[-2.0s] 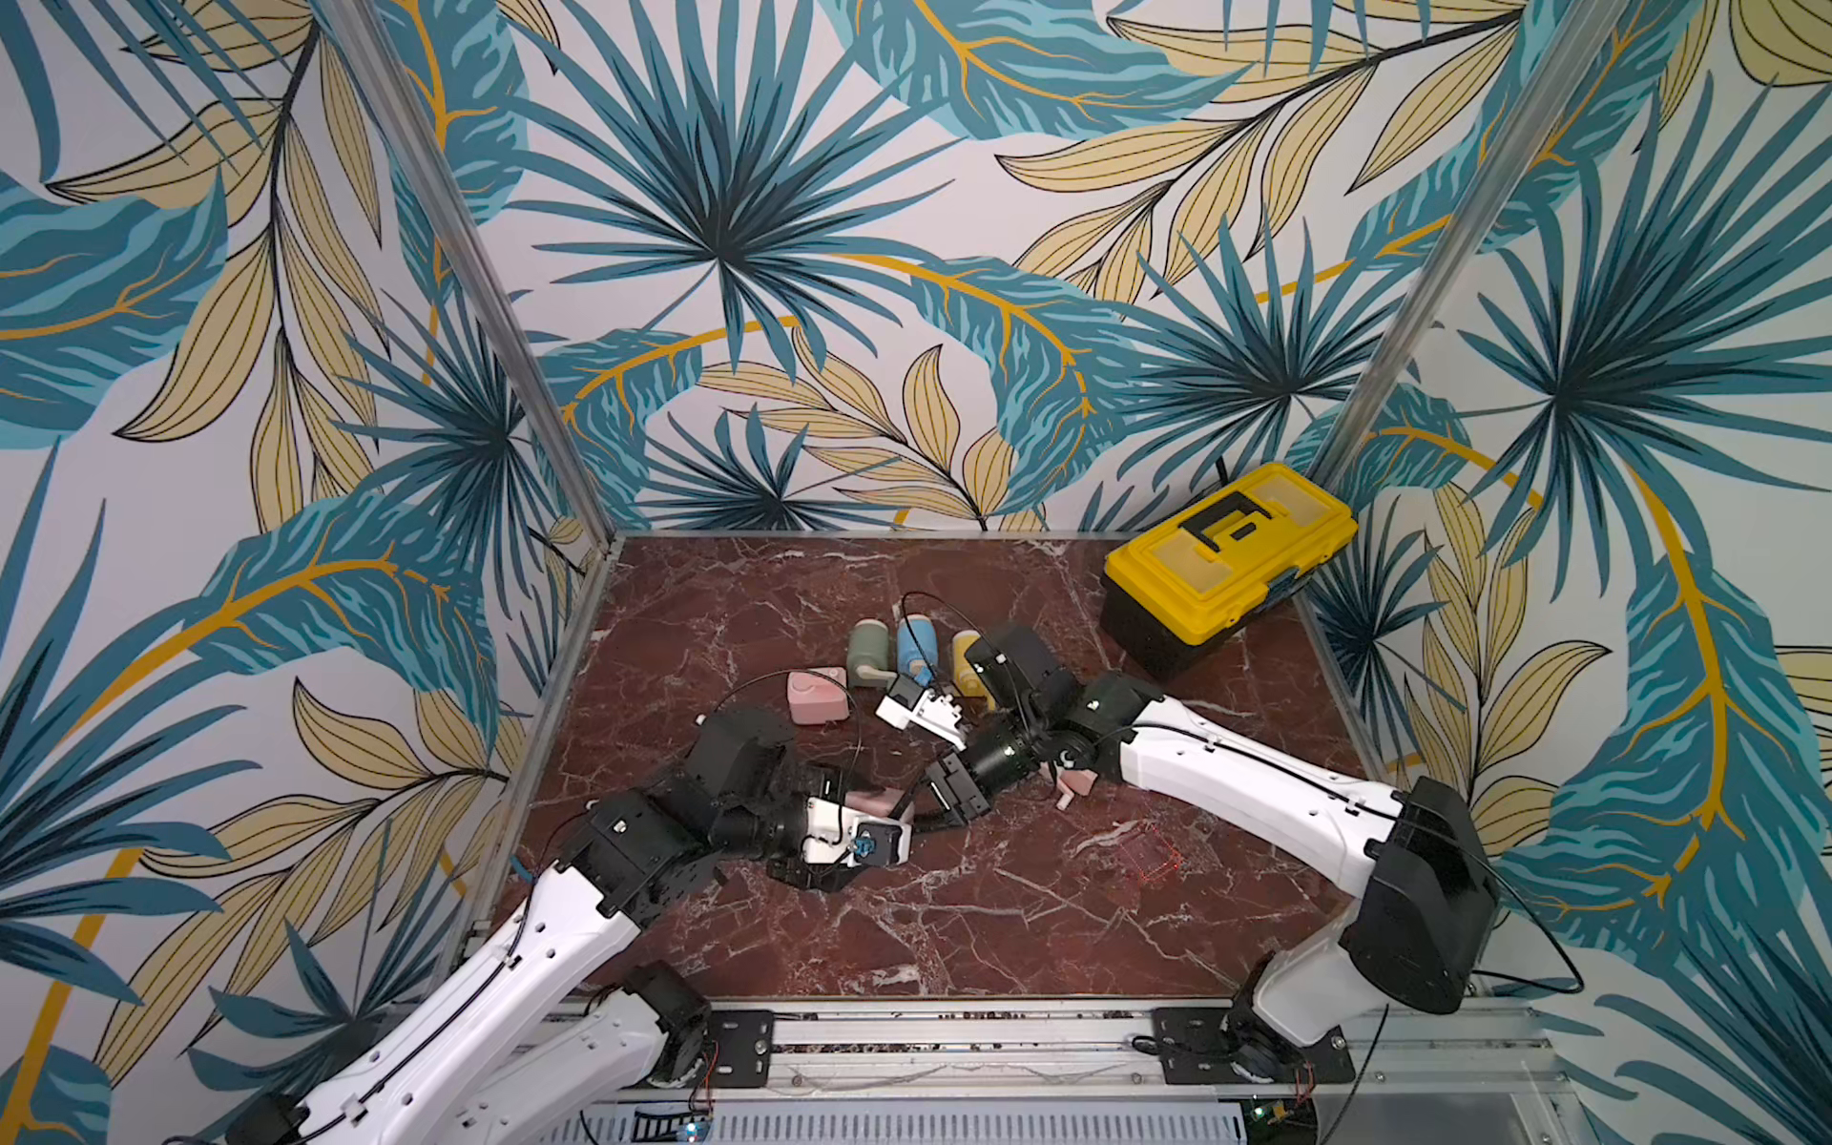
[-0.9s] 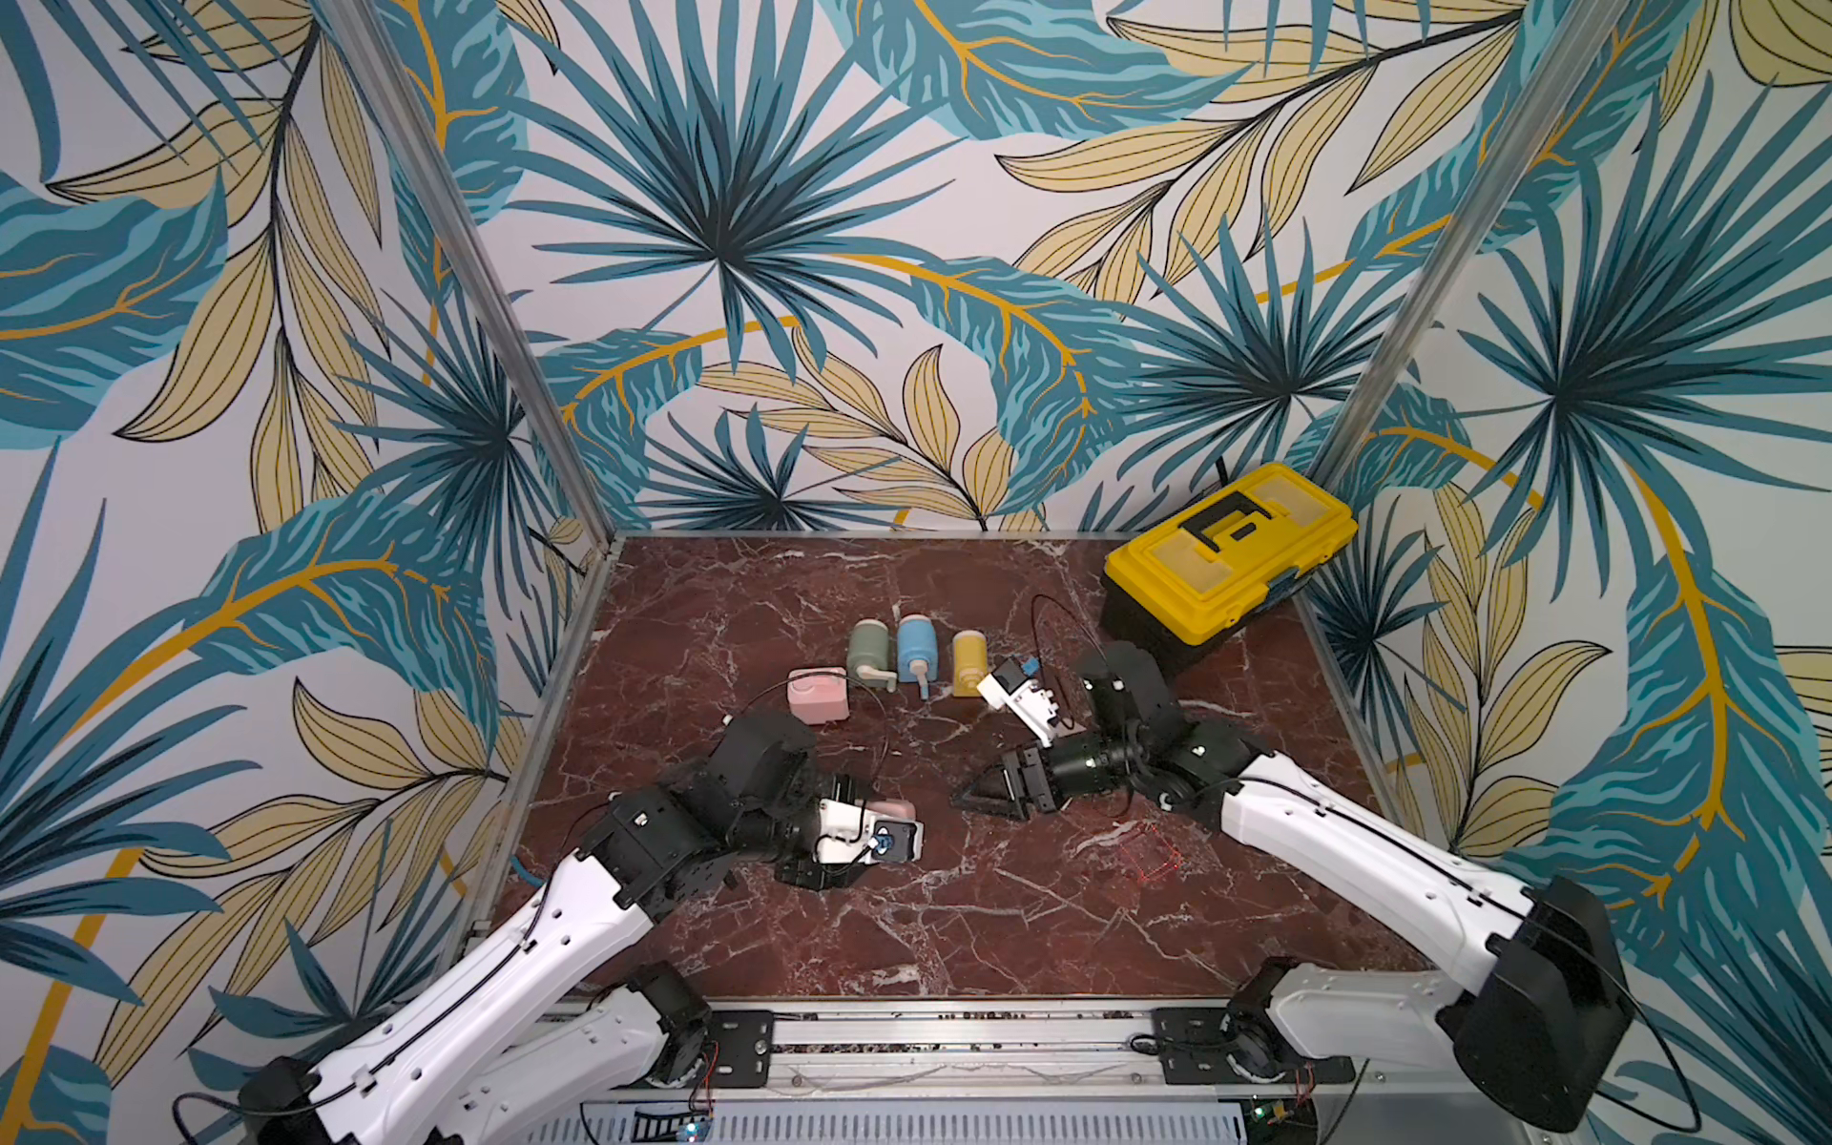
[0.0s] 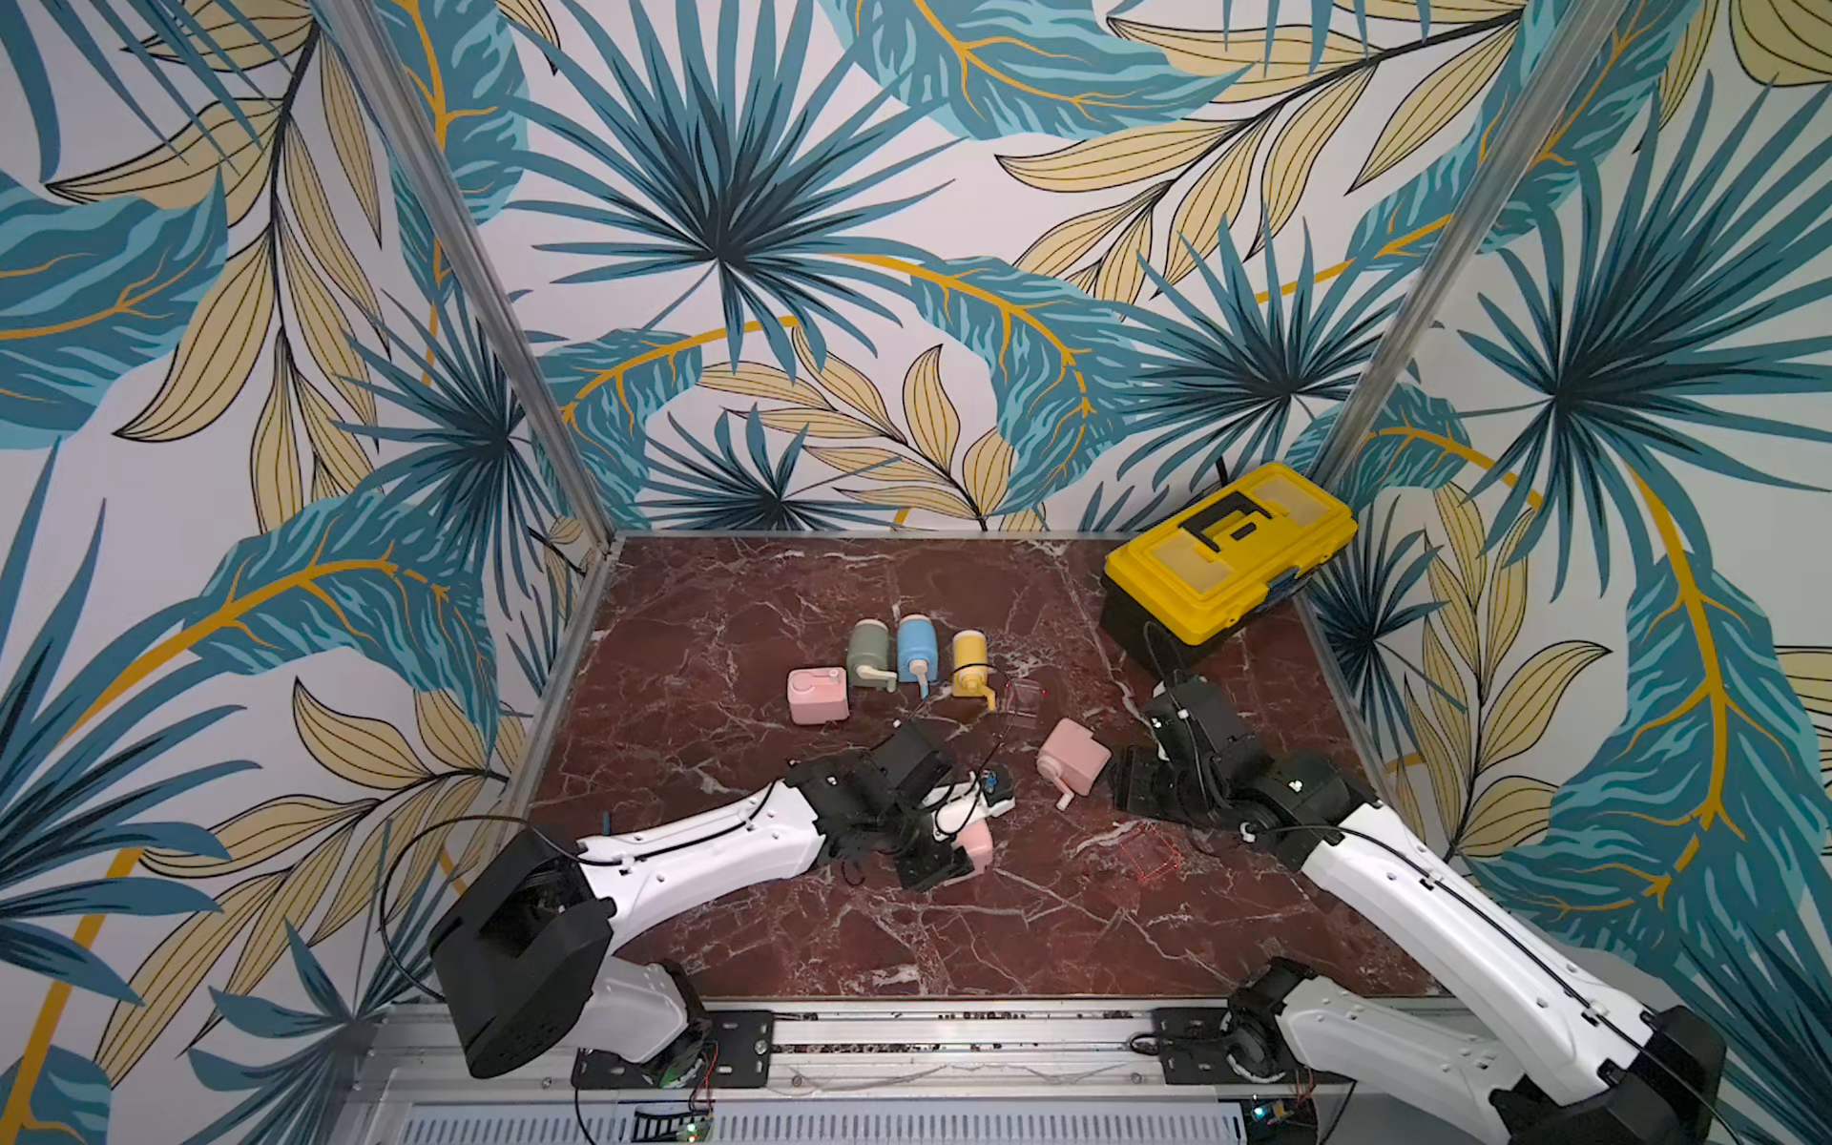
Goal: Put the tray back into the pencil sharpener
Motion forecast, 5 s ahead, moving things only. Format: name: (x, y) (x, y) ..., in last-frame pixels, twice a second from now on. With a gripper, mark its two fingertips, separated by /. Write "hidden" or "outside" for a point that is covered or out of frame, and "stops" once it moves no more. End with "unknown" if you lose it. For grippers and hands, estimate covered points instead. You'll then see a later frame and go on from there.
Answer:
clear pink plastic tray: (1145, 856) (1145, 856) (1145, 856) (1145, 856) (1145, 856) (1145, 856) (1108, 863) (1067, 864) (1039, 862) stops
robot's right gripper: (1111, 776)/(1157, 785) (1146, 832)/(1189, 854) (1142, 862)/(1183, 890) (1150, 862)/(1174, 883) (1153, 862)/(1162, 869) (1158, 868)/(1159, 869) (1123, 866)/(1124, 866) (1085, 880)/(1087, 880) (1045, 872)/(1054, 873) (1030, 871)/(1034, 871) (1010, 858)/(1026, 859)

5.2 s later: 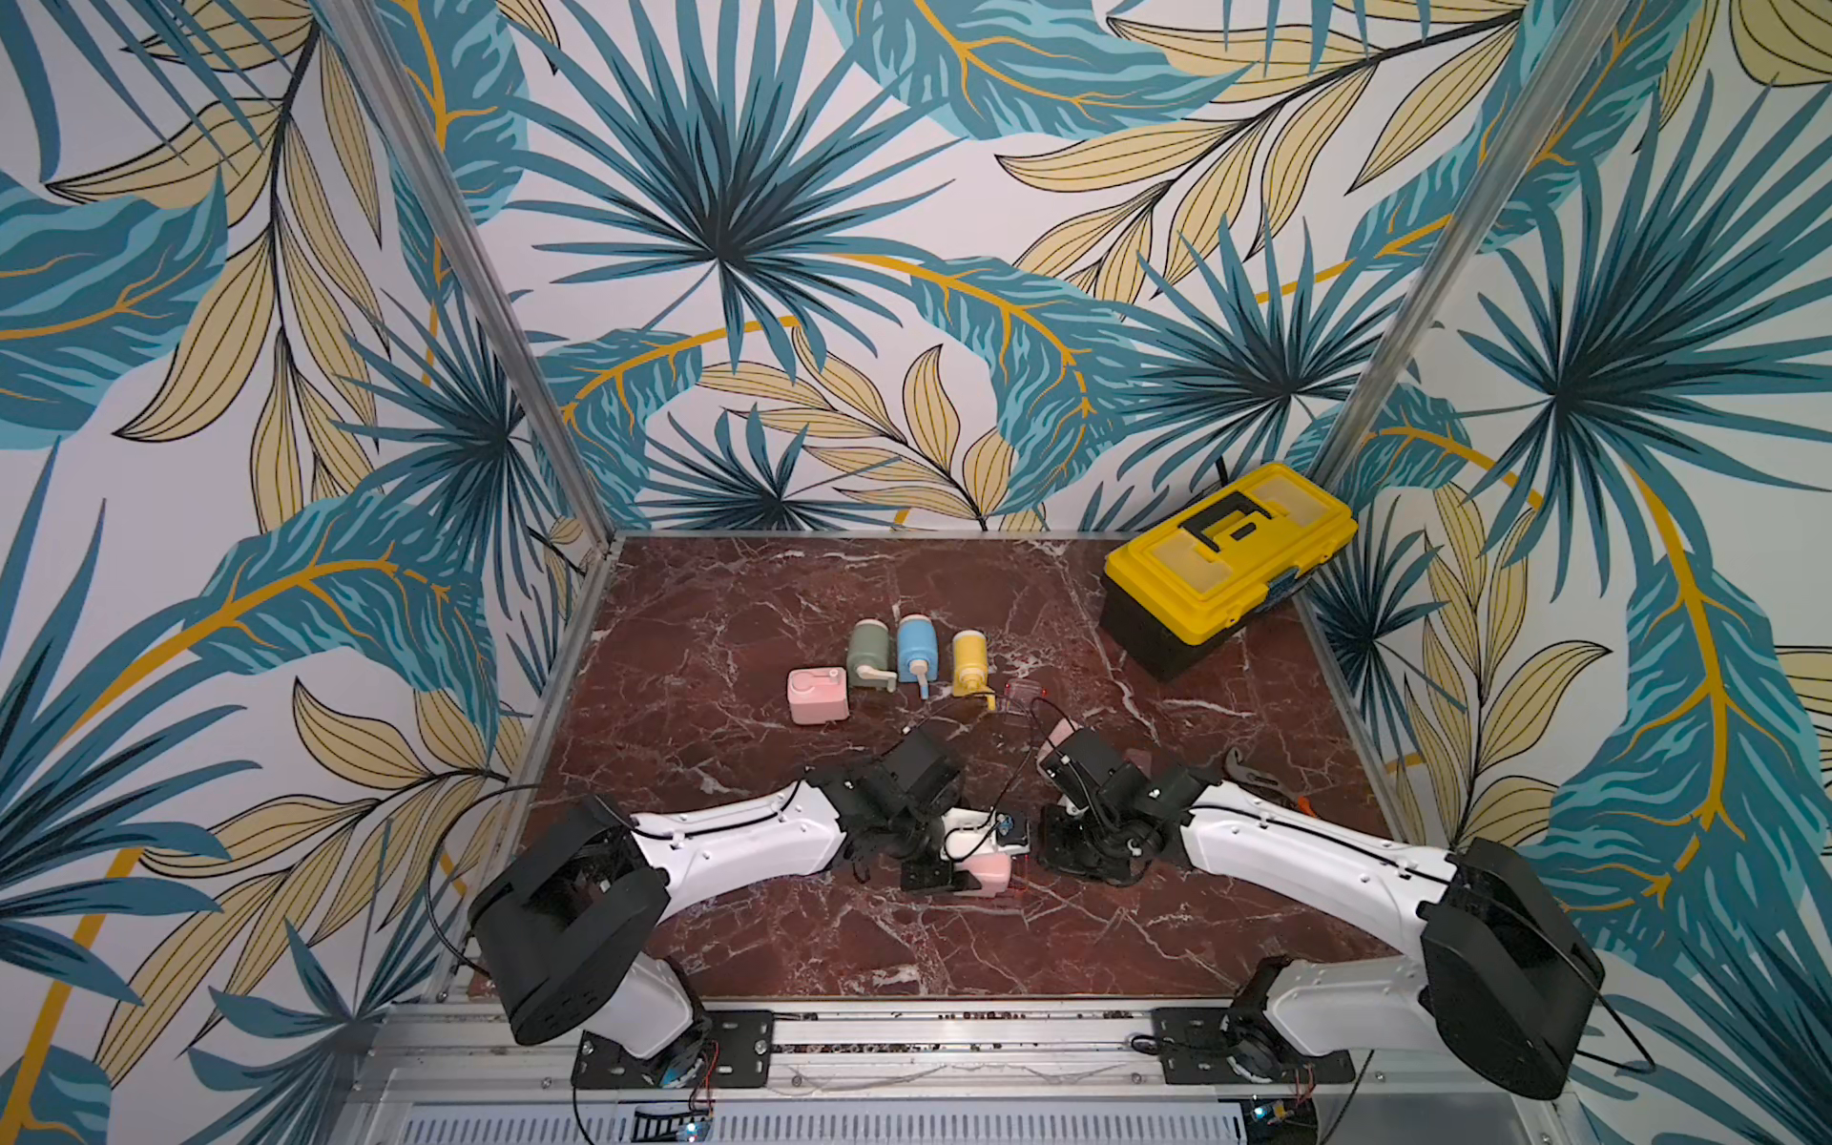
pink pencil sharpener: (979, 867) (979, 867) (979, 867) (984, 857) (982, 810) hidden (756, 667) (753, 671) stops
robot's left gripper: (977, 840)/(977, 887) (977, 840)/(977, 887) (972, 833)/(974, 891) (974, 836)/(978, 886) (964, 803)/(977, 847) (788, 670)/(834, 672) (733, 631)/(775, 626) (725, 663)/(764, 660) (723, 674)/(762, 672) (711, 672)/(774, 668) (702, 600)/(770, 604)
robot's right gripper: (1039, 859)/(1052, 862) (1011, 868)/(1020, 871) (1014, 862)/(1027, 867) (1081, 858)/(1098, 864) (1110, 835)/(1129, 842) (1108, 815)/(1129, 822) (1105, 800)/(1126, 807) (1105, 788)/(1126, 794) (1103, 786)/(1123, 792) stops

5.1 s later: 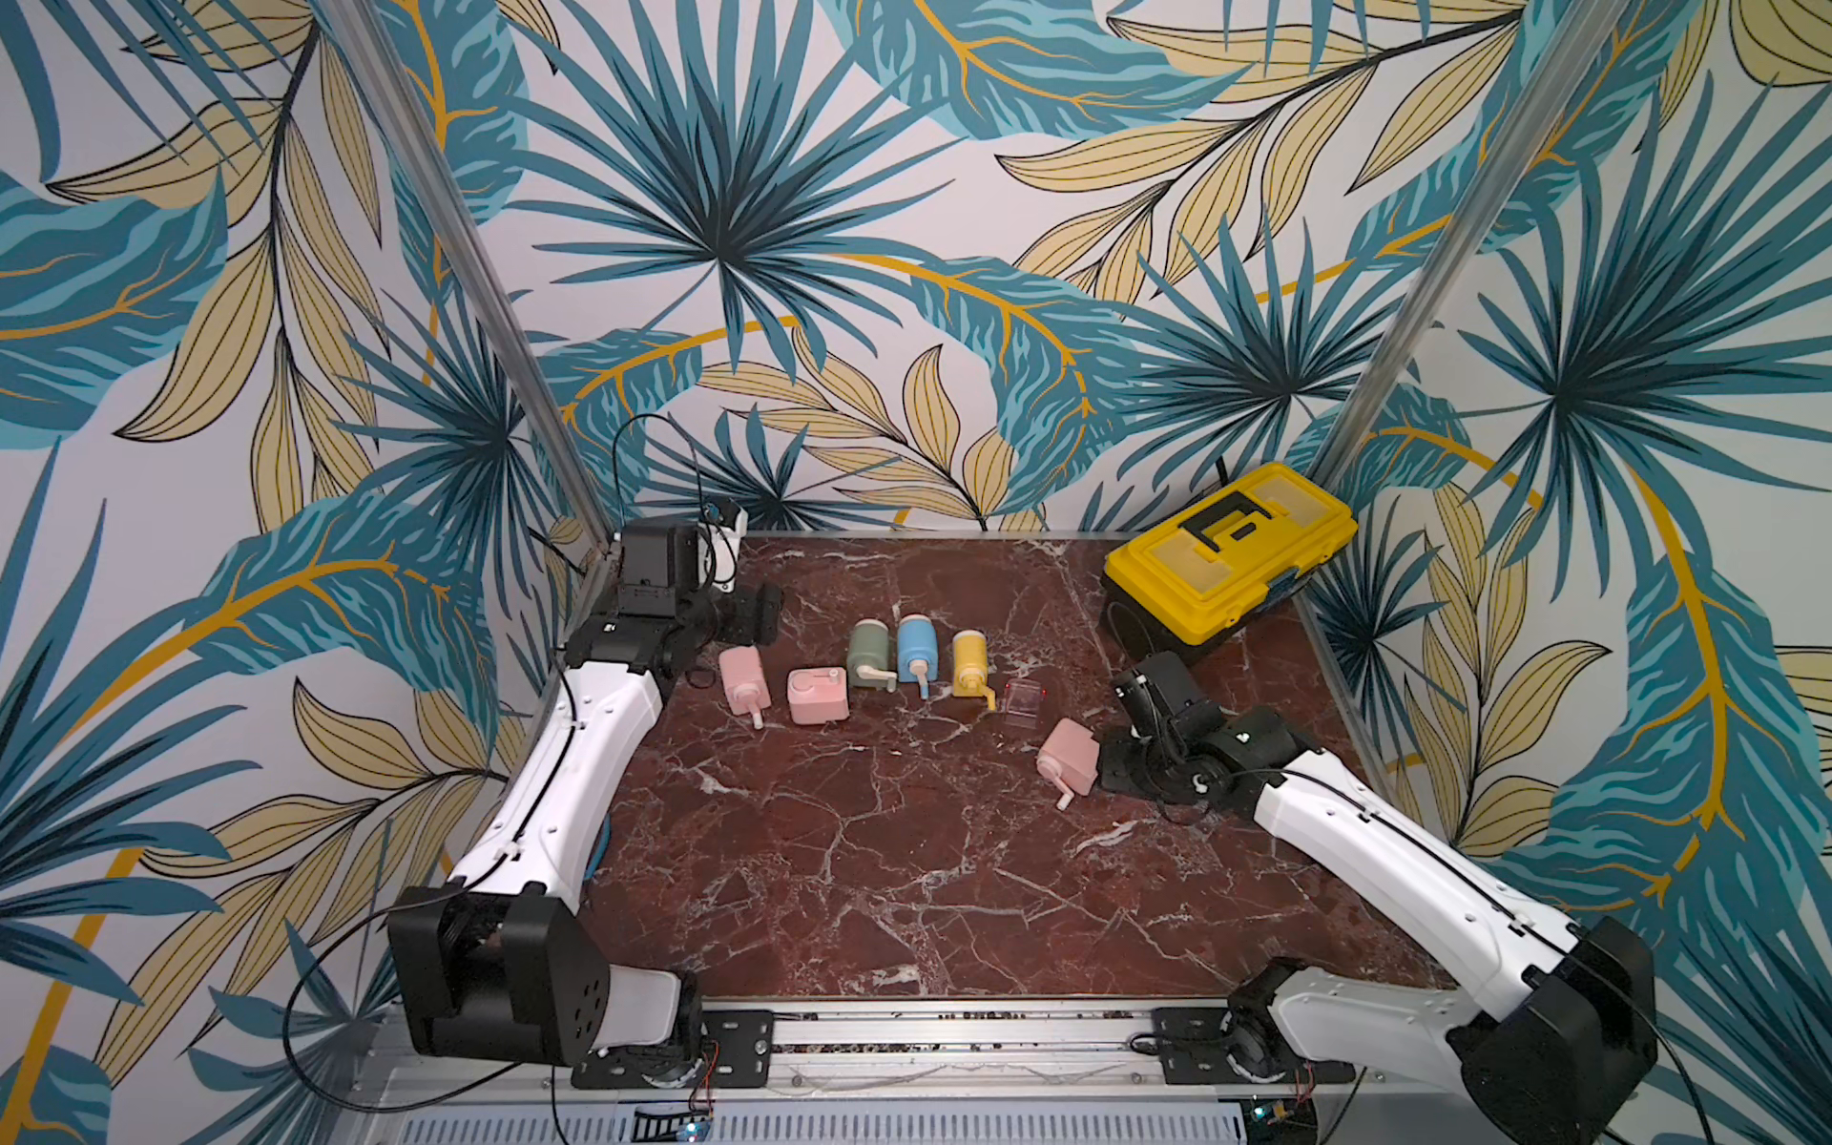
pink pencil sharpener: (1073, 759) (1073, 759) (1073, 759) (1071, 759) (1065, 760) (1051, 745) (1012, 727) (973, 736) (959, 736) (947, 732) (953, 753)
robot's left gripper: (714, 585)/(781, 597) (811, 618)/(862, 660) (832, 688)/(890, 716) (802, 703)/(864, 711) (801, 702)/(863, 709) (807, 699)/(867, 698) (877, 708)/(933, 691) (908, 715)/(965, 703) (918, 723)/(960, 718) (915, 727)/(949, 724) (912, 718)/(946, 739)
robot's right gripper: (1100, 764)/(1130, 771) (1110, 747)/(1145, 752) (1081, 750)/(1124, 728) (1085, 775)/(1114, 742) (1079, 786)/(1098, 761) (1071, 780)/(1091, 756) (1020, 756)/(1038, 723) (971, 762)/(987, 725) (954, 764)/(969, 727) (947, 771)/(967, 722) (999, 774)/(1043, 735)

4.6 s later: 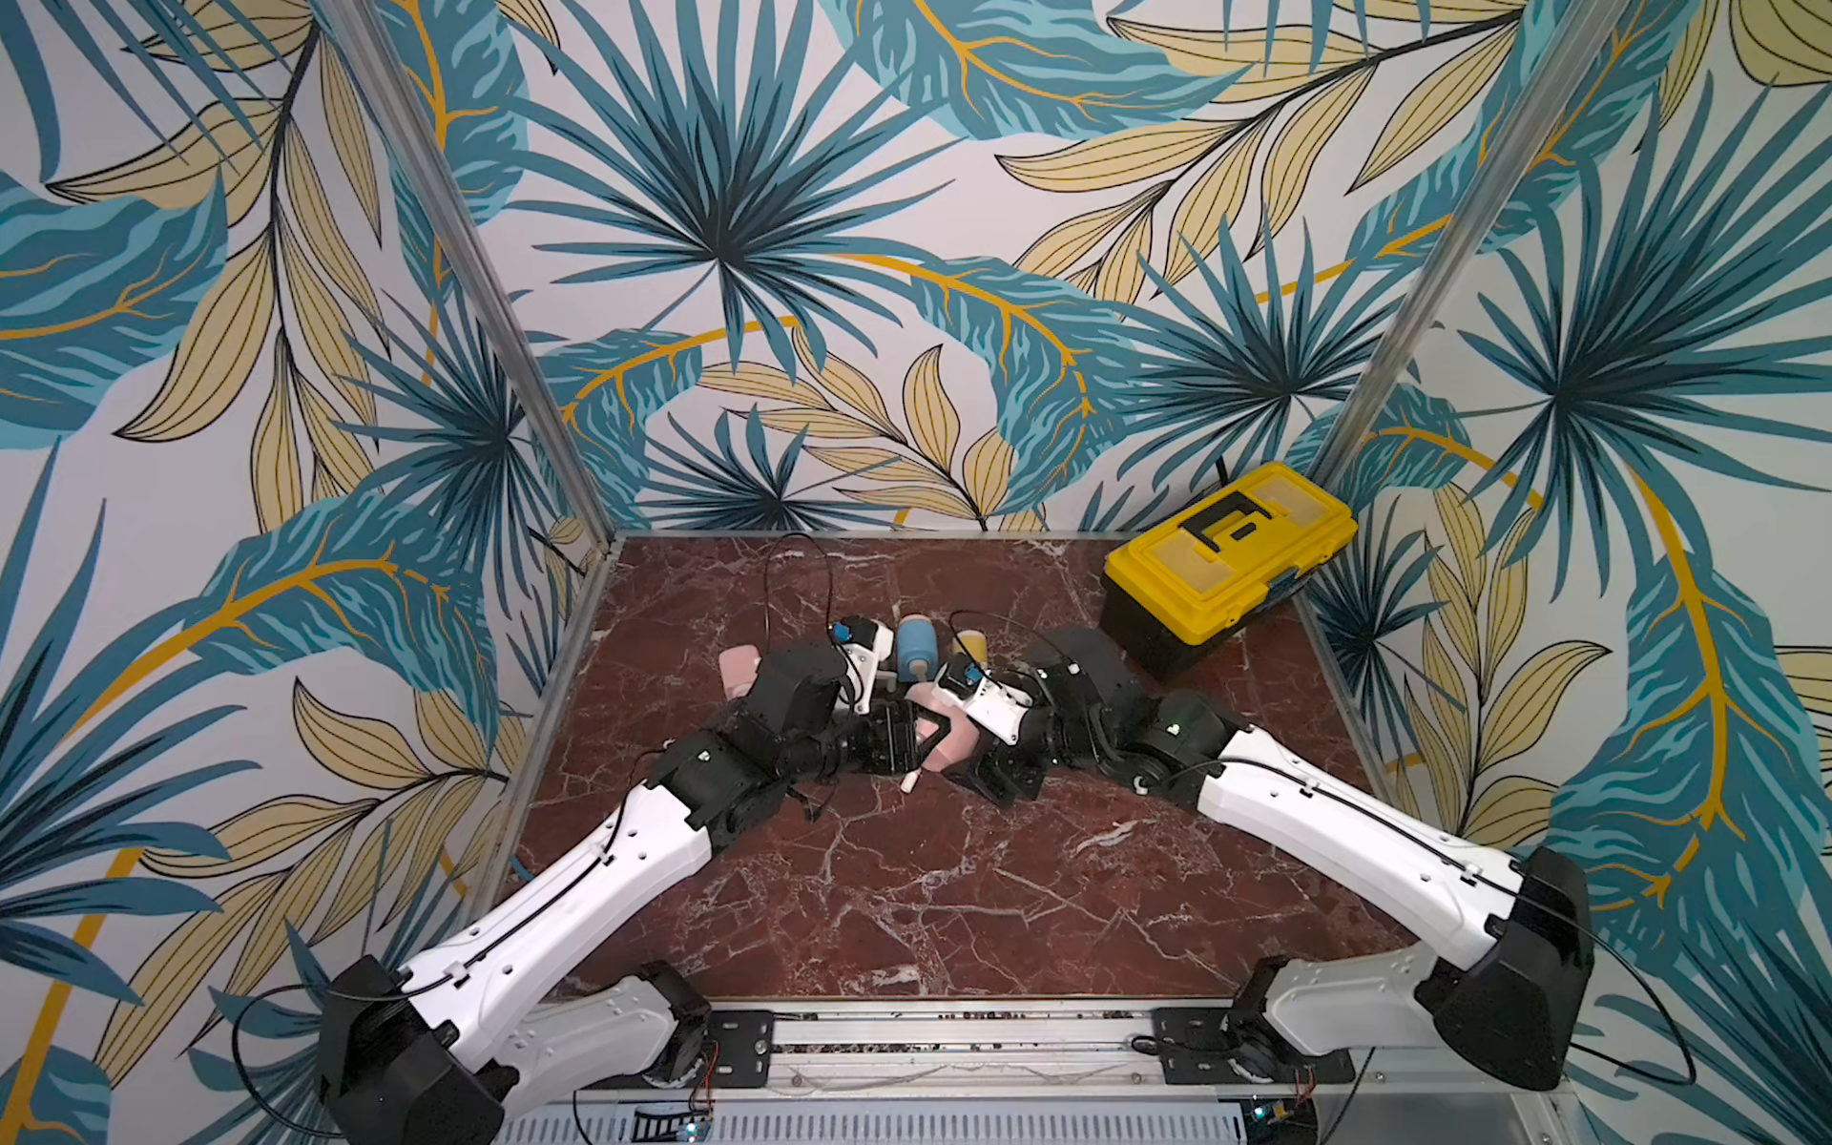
pink pencil sharpener: (945, 730) (956, 762) (981, 794) (994, 810) stops
robot's left gripper: (911, 723)/(947, 724) (925, 732)/(954, 762) (971, 789)/(985, 831) (989, 790)/(1000, 832) (990, 791)/(1003, 843) (987, 778)/(1004, 843) (956, 704)/(1001, 760) (918, 687)/(975, 725) (901, 682)/(962, 712) (870, 692)/(934, 709) (867, 702)/(931, 720)
robot's right gripper: (945, 772)/(972, 714) (1032, 768)/(1081, 748) (1101, 774)/(1151, 790) (1110, 787)/(1161, 806) (1111, 791)/(1161, 810) (1111, 784)/(1167, 802) (1112, 761)/(1163, 778) (1105, 767)/(1148, 784) (1065, 729)/(1099, 748) (1100, 709)/(1139, 697) (1086, 747)/(1100, 723)

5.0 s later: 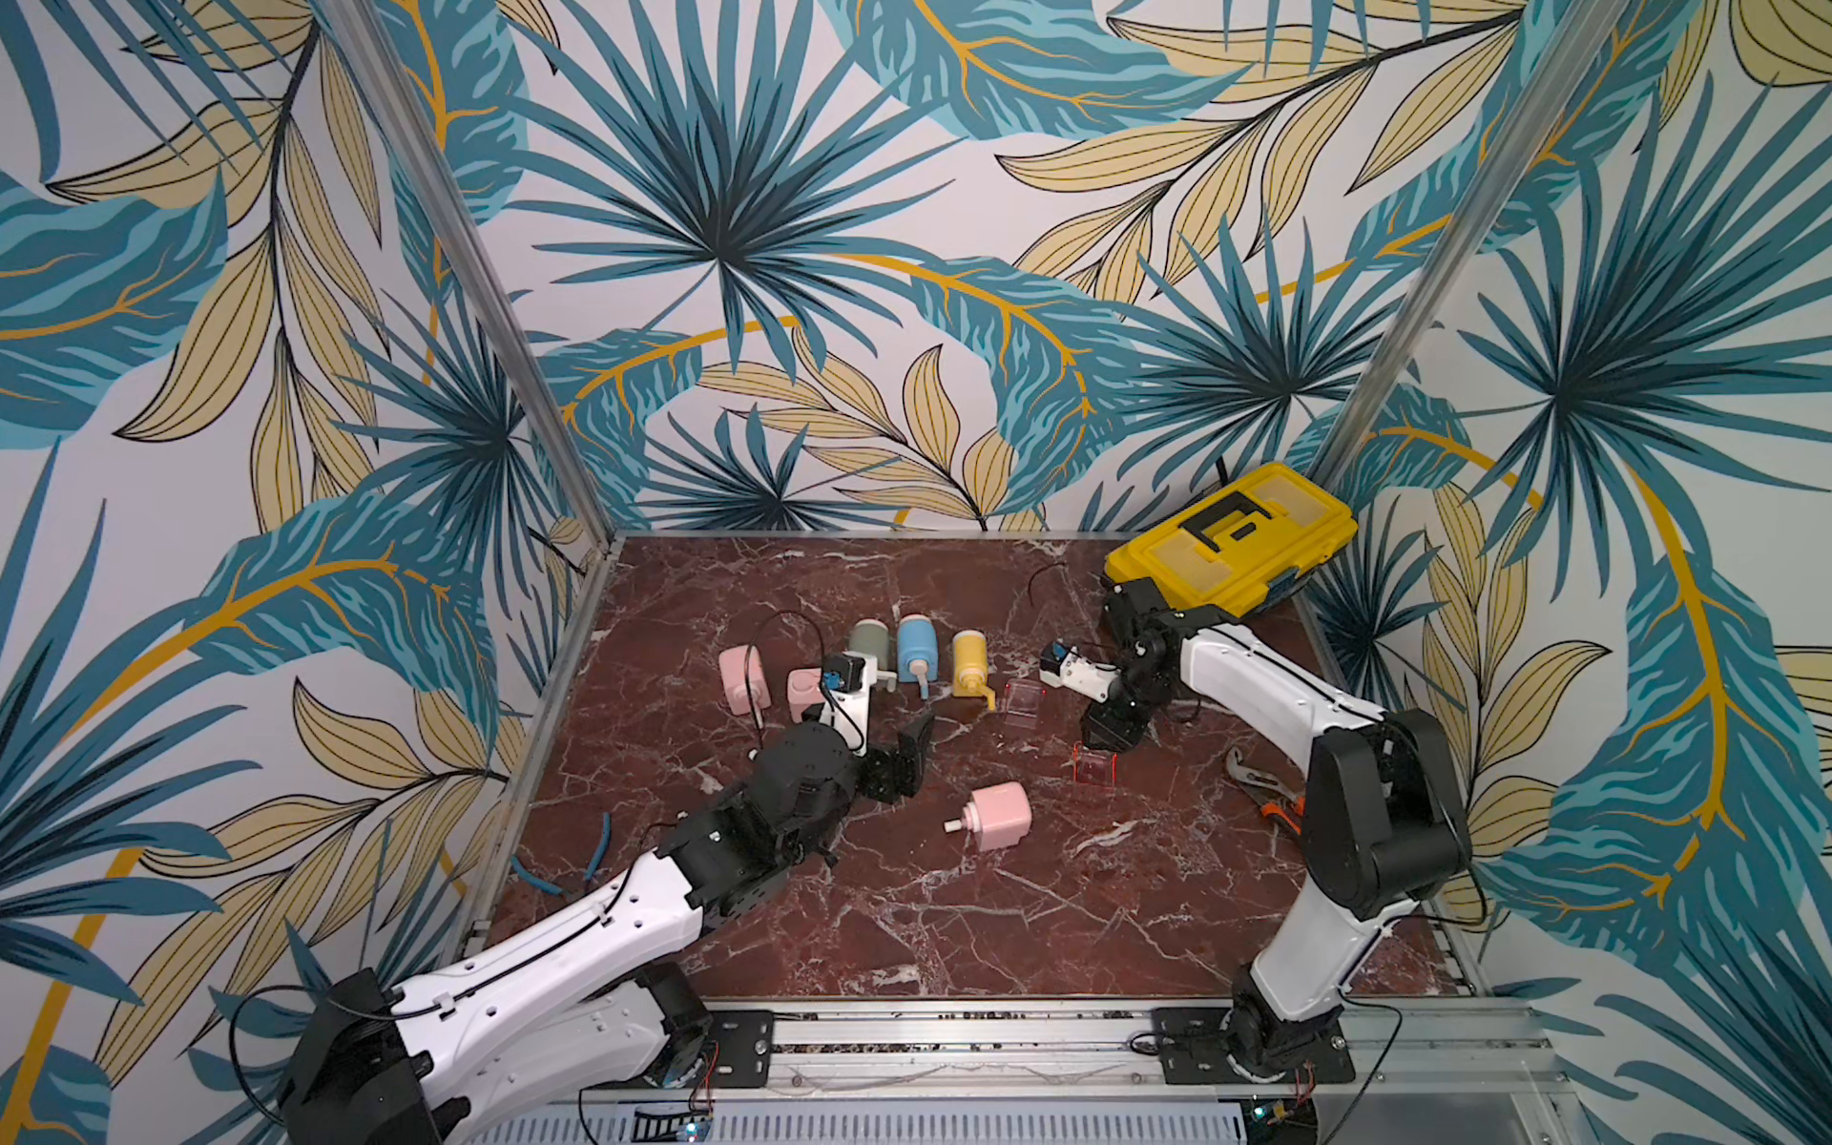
clear pink plastic tray: (1094, 764) (1094, 764) (1088, 762) (1093, 766) (1071, 797) (1051, 804) (1041, 802) (1028, 806) hidden hidden hidden
robot's left gripper: (868, 701)/(932, 718) (864, 707)/(927, 726) (857, 705)/(922, 725) (865, 706)/(927, 734) (940, 749)/(982, 806) (961, 769)/(990, 831) (968, 779)/(990, 832) (977, 791)/(991, 832) stops
robot's right gripper: (1087, 745)/(1101, 721) (1088, 753)/(1093, 741) (1090, 751)/(1091, 749) (1096, 749)/(1097, 748) (1084, 815)/(1085, 815) (1065, 810)/(1066, 810) (1049, 808)/(1050, 808) (1025, 824)/(1035, 822) (1024, 808)/(1043, 811) (1033, 819)/(1040, 822) (1016, 816)/(1024, 819)

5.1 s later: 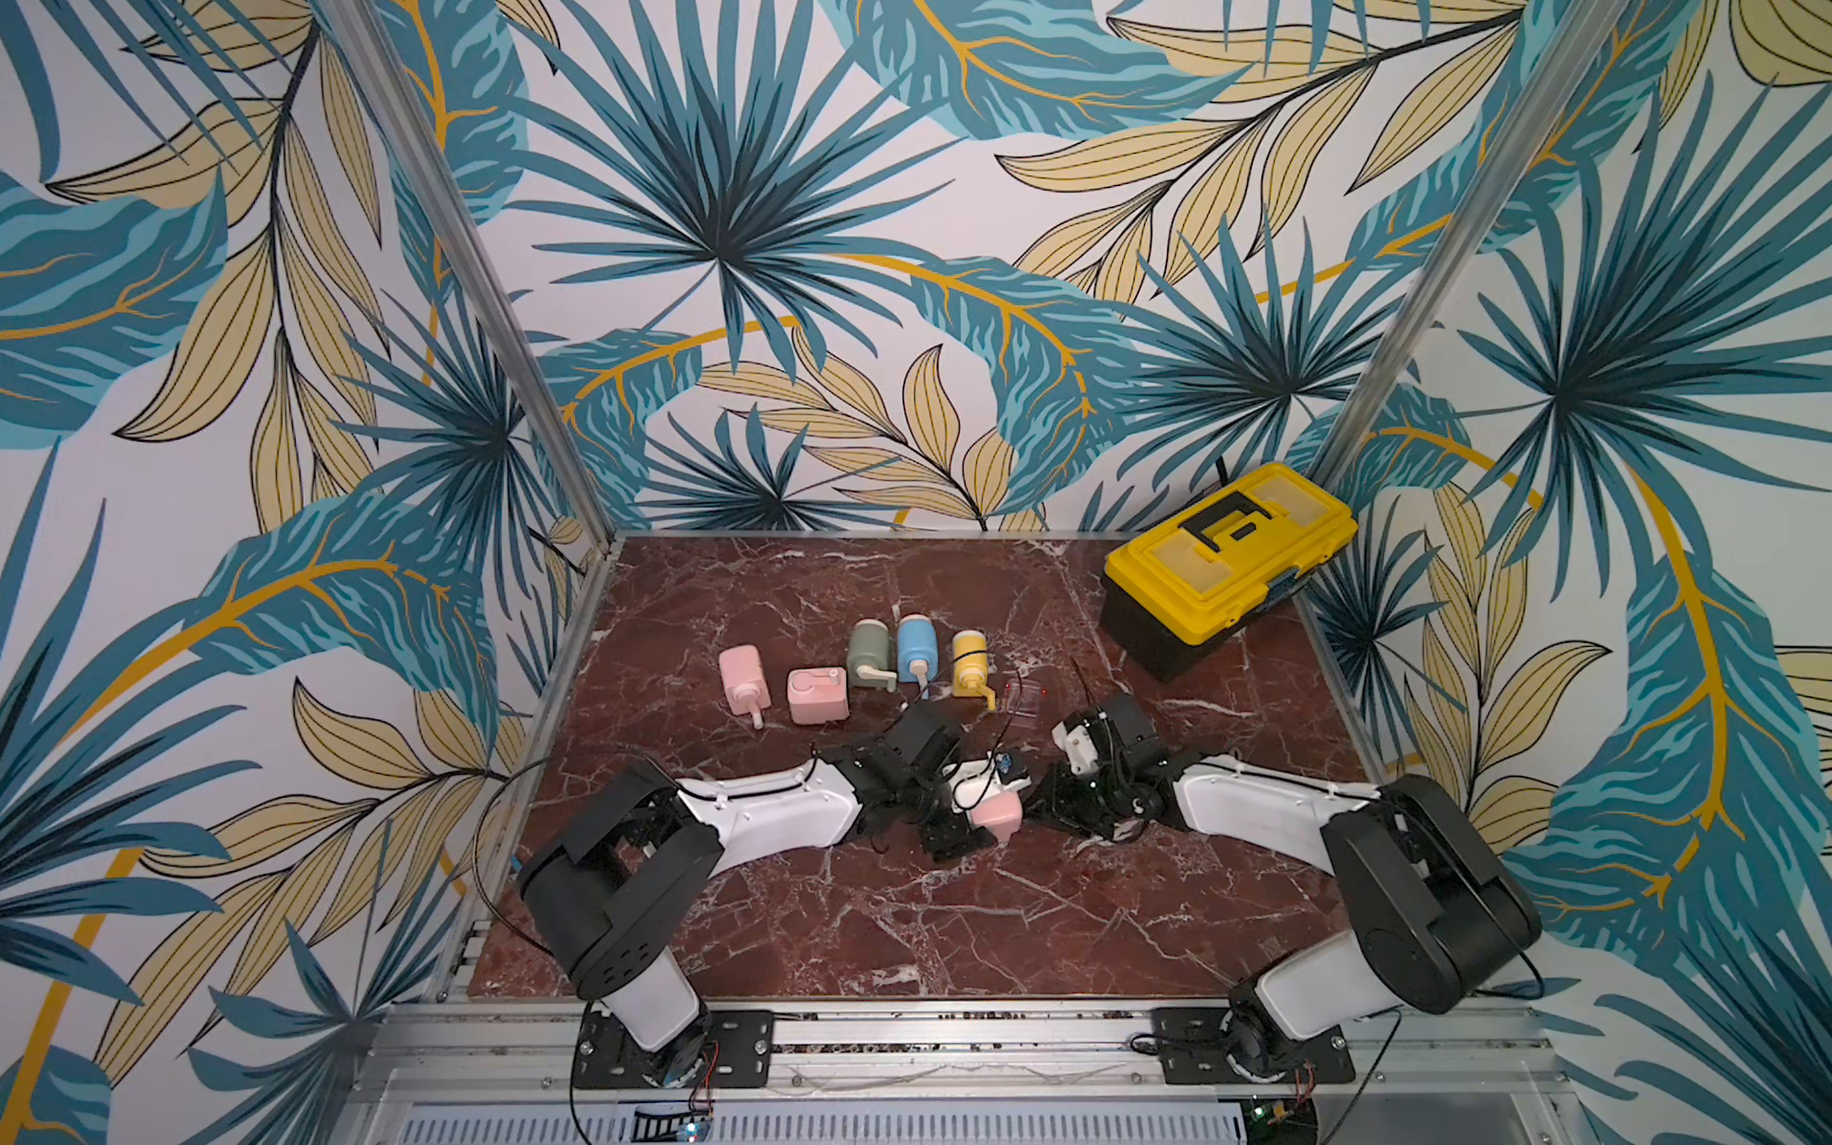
pink pencil sharpener: (990, 810) (990, 807) (993, 804) (982, 796) (913, 684) hidden hidden (680, 718) (687, 698) stops
robot's left gripper: (977, 785)/(993, 842) (985, 767)/(1010, 827) (981, 791)/(1002, 834) (968, 785)/(991, 821) (888, 689)/(931, 704) (773, 642)/(819, 641) (645, 670)/(691, 657) (658, 720)/(700, 711) (663, 691)/(704, 683) (665, 698)/(705, 689) (640, 692)/(700, 677)
robot's right gripper: (1021, 812)/(1031, 816) (1080, 806)/(1096, 812) (1093, 813)/(1109, 819) (1100, 811)/(1116, 816) (1097, 788)/(1113, 794) (1093, 777)/(1109, 782) stops

